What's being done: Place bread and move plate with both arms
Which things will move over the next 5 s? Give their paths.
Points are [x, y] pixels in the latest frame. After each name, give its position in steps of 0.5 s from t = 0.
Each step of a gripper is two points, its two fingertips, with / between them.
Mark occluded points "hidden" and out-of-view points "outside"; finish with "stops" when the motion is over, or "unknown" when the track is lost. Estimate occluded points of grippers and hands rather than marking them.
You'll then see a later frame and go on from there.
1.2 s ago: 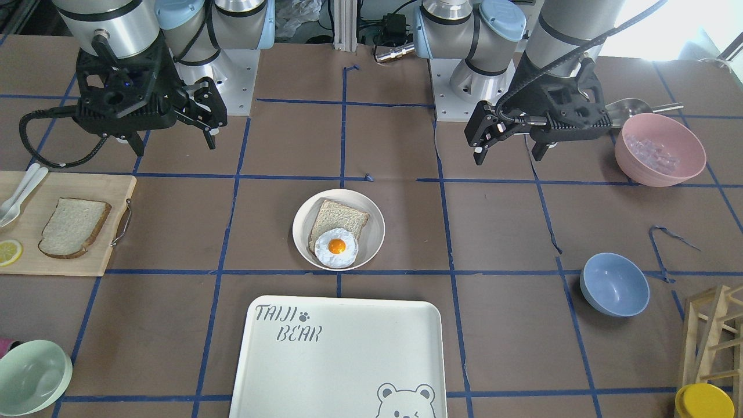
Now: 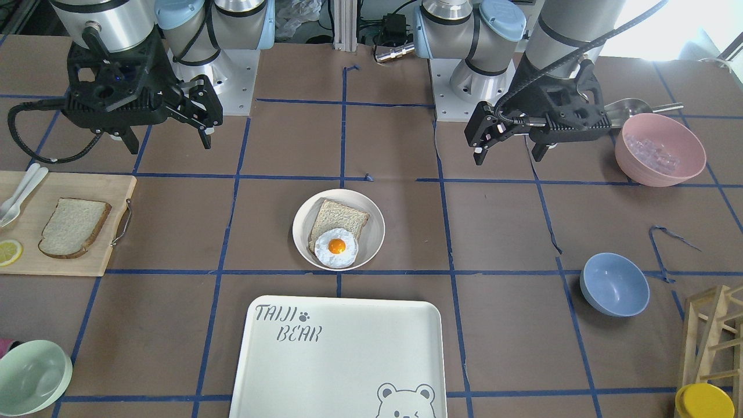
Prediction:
robot's right gripper: [207, 145]/[141, 150] [210, 145]/[145, 150] [209, 145]/[144, 149] [186, 153]/[121, 153] [106, 202]/[52, 191] [101, 223]/[54, 214] [105, 229]/[60, 221] [104, 231]/[63, 224] [105, 231]/[66, 224] [99, 230]/[72, 225] [88, 227]/[79, 226]

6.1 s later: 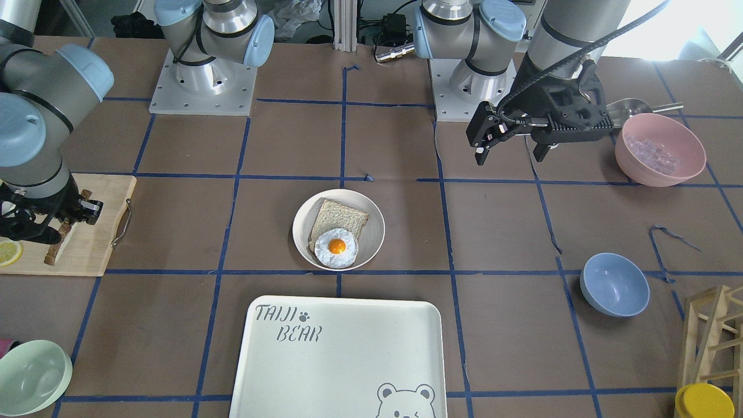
brown-crusted bread slice: [63, 235] [151, 249] [233, 245] [313, 229] [322, 227] [326, 227] stops
robot's left gripper: [534, 157]/[480, 161] [534, 157]/[480, 161] [534, 157]/[480, 161] [534, 157]/[480, 161] [534, 157]/[480, 161] [534, 157]/[480, 161] [534, 157]/[481, 161] [534, 157]/[480, 161] [525, 164]/[473, 167] [478, 178]/[435, 184] [422, 193]/[384, 200]
robot's right gripper: [75, 221]/[67, 219] [142, 233]/[134, 231] [273, 220]/[267, 219] [322, 212]/[317, 209] [334, 206]/[329, 203] [336, 209]/[330, 206] [343, 216]/[328, 208] [352, 220]/[321, 205] [324, 232]/[272, 225] [251, 181]/[190, 188] [235, 156]/[170, 165]

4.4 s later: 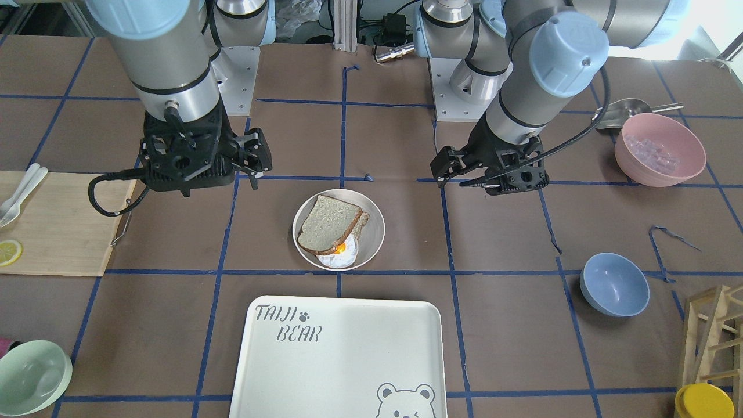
brown-crusted bread slice: [330, 224] [330, 224] [330, 224] [331, 224] [334, 223] [339, 245] [345, 270] [342, 312] [338, 343] [337, 354] [337, 354]
round white plate: [339, 229] [339, 229] [339, 229] [340, 229] [342, 229] [349, 250] [357, 275] [355, 316] [350, 345] [347, 355] [347, 355]
pale bread slice: [338, 224] [338, 224] [338, 224] [339, 224] [342, 225] [349, 247] [356, 273] [354, 313] [349, 343] [347, 353] [347, 353]
fried egg: [337, 247] [337, 247] [337, 247] [338, 247] [341, 247] [349, 271] [358, 299] [357, 342] [353, 373] [352, 384] [352, 384]
robot's left gripper: [486, 176]/[442, 182] [426, 190]/[387, 197] [407, 208]/[372, 215] [395, 214]/[370, 219] [384, 218]/[381, 218] [393, 224]/[391, 225] [403, 248]/[401, 248] [402, 295]/[401, 296] [394, 328]/[393, 329] [393, 331]/[390, 332] [409, 315]/[386, 322]
robot's right gripper: [256, 190]/[195, 196] [236, 158]/[172, 168] [228, 145]/[162, 151] [207, 147]/[142, 152] stops

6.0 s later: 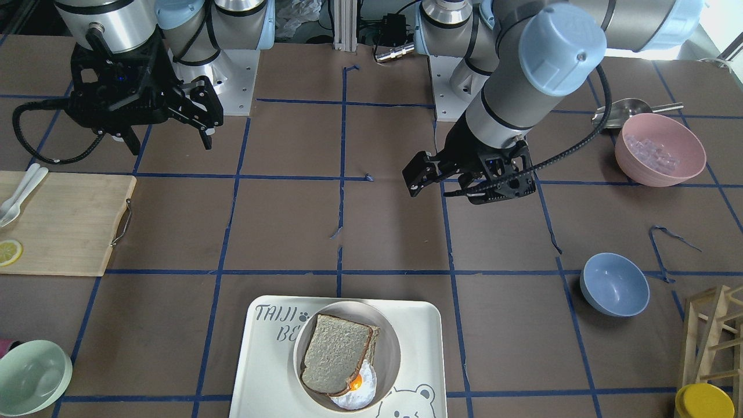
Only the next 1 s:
robot's left gripper: [459, 184]/[413, 192] [507, 145]/[454, 144] [522, 159]/[465, 155]

